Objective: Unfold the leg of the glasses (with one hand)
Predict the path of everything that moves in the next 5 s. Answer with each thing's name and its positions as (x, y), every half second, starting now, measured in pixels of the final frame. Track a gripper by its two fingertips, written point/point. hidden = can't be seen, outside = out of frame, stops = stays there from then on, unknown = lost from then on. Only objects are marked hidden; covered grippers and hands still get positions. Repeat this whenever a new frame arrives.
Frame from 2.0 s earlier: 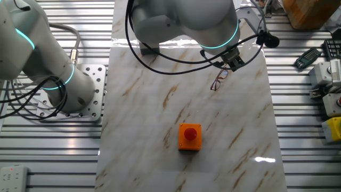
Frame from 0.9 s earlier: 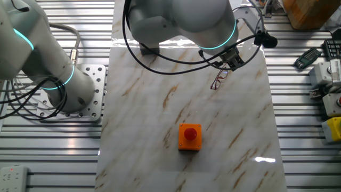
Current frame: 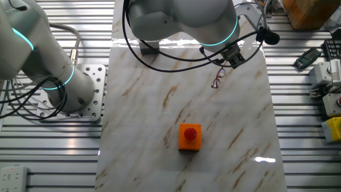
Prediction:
gripper: (233, 56)/(233, 57) (236, 52)/(236, 53) (237, 50)/(238, 50) (238, 49)/(239, 50) (238, 49)/(238, 49) (237, 49)/(238, 50) (238, 51)/(238, 51) (237, 50)/(238, 50) stops

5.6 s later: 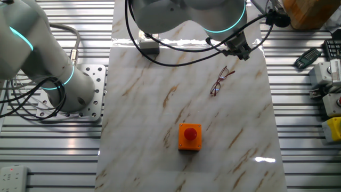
gripper: (234, 46)/(241, 54) (235, 49)/(239, 53) (235, 52)/(239, 56) (235, 54)/(239, 58) (233, 56)/(237, 60) (228, 61)/(232, 64) (228, 63)/(231, 66) (228, 66)/(228, 66) (225, 67)/(228, 68) (224, 68)/(228, 71) (222, 69)/(227, 72)

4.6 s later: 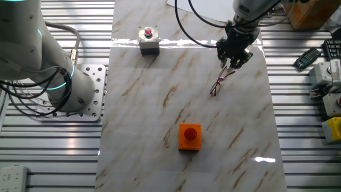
gripper: (224, 68)/(228, 71) (222, 69)/(227, 72) (221, 71)/(226, 74) (221, 72)/(225, 75) (220, 74)/(225, 76) (222, 76)/(222, 76) (221, 76)/(222, 77) stops

